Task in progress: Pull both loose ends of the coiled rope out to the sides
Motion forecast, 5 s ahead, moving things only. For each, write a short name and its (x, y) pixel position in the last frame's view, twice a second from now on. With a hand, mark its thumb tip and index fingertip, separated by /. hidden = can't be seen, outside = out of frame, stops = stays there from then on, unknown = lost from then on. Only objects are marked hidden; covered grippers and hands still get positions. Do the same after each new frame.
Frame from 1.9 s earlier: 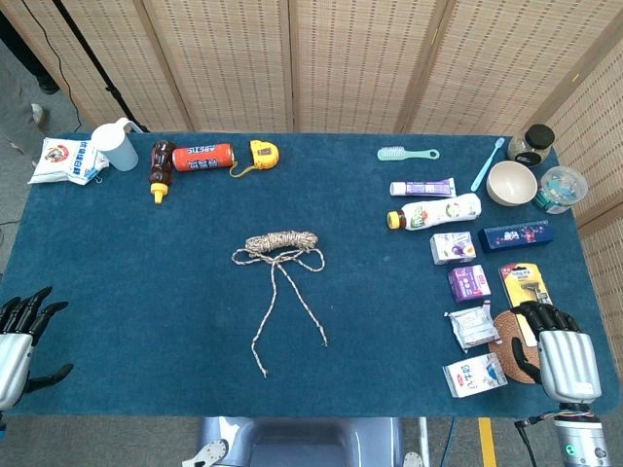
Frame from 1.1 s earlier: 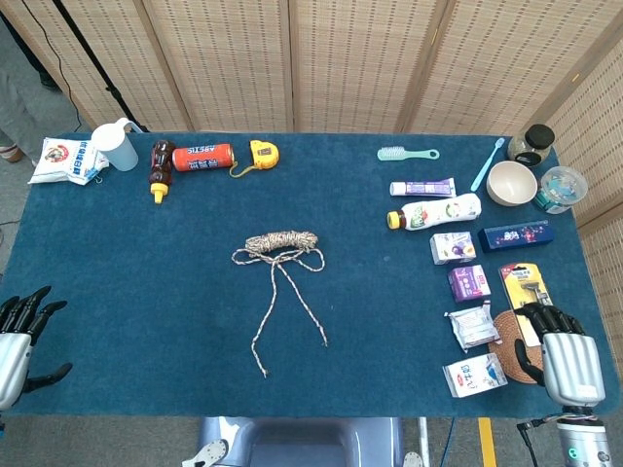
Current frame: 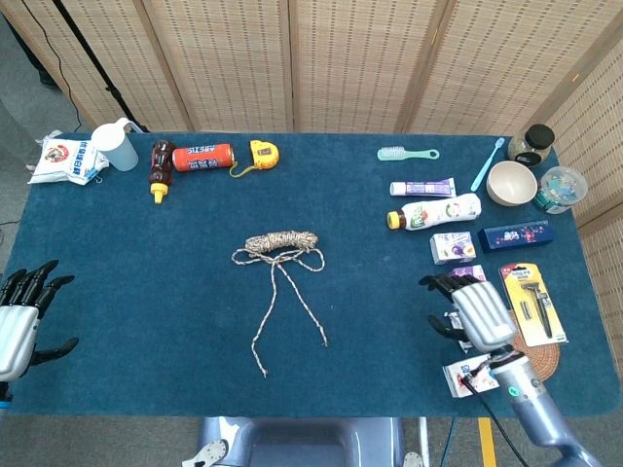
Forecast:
left robot hand: (77, 340)/(73, 277) (82, 321)/(79, 259) (86, 317)/(84, 256) (72, 313)/(65, 252) (66, 315)/(59, 253) (60, 316)/(52, 255) (62, 317)/(54, 256) stops
right robot hand: (430, 317)/(421, 282) (377, 317)/(363, 275) (351, 327)/(332, 283) (336, 337)/(312, 293) (326, 337)/(299, 294) (322, 331)/(298, 290) (334, 311)/(314, 275) (341, 299)/(325, 269) (344, 295)/(331, 271) (346, 295)/(335, 273) (348, 295)/(338, 275)

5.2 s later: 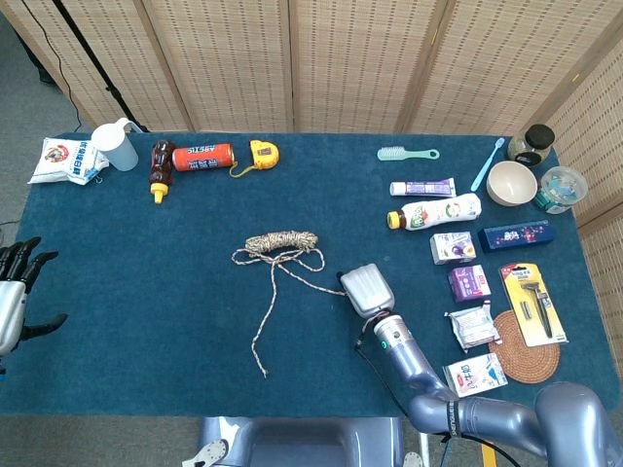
left robot hand: (66, 315)/(57, 253) (66, 316)/(57, 254) (66, 317)/(58, 254) (80, 321)/(79, 260) (124, 336)/(142, 285) (183, 365)/(223, 328) (208, 376)/(250, 342) (225, 377)/(263, 348) (232, 374)/(265, 351) (232, 375)/(265, 354) (228, 372)/(261, 355)
right robot hand: (349, 295)/(339, 275) (350, 293)/(344, 276) (352, 293)/(347, 277) (352, 295)/(345, 279) (352, 296)/(344, 279) (352, 296)/(345, 279) (354, 298)/(346, 282) (356, 298)/(349, 282) (359, 298)/(351, 281) stops

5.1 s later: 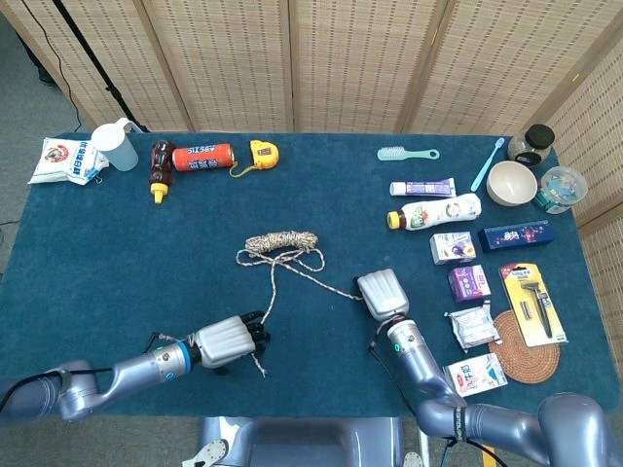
left robot hand: (228, 372)/(260, 355) (210, 364)/(242, 348) (220, 352)/(246, 336) (229, 344)/(251, 329) (231, 347)/(250, 333) (232, 352)/(248, 340) (233, 348)/(249, 335) (233, 350)/(250, 336) (235, 350)/(251, 337) (236, 350)/(251, 337) (241, 345)/(252, 336)

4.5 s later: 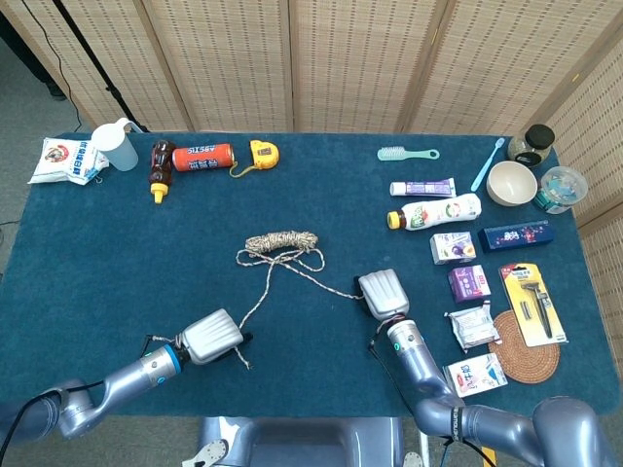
coiled beige speckled rope: (283, 260) (283, 260) (283, 260) (282, 260) (280, 260) (274, 260) (272, 262) stops
left robot hand: (236, 350)/(251, 337) (241, 345)/(252, 336) (241, 339)/(250, 332) (220, 330)/(227, 322) (194, 321)/(200, 312) (142, 312)/(146, 300) (90, 303)/(93, 288) (71, 301)/(73, 286) (71, 304)/(77, 280) (78, 309)/(90, 272) (84, 323)/(92, 293)
right robot hand: (363, 298)/(355, 281) (364, 298)/(357, 281) (365, 298)/(357, 281) (370, 294)/(363, 277) (377, 288)/(371, 272) (408, 279)/(403, 262) (440, 275)/(441, 257) (455, 279)/(458, 261) (462, 280)/(461, 258) (465, 280)/(459, 252) (476, 287)/(473, 269)

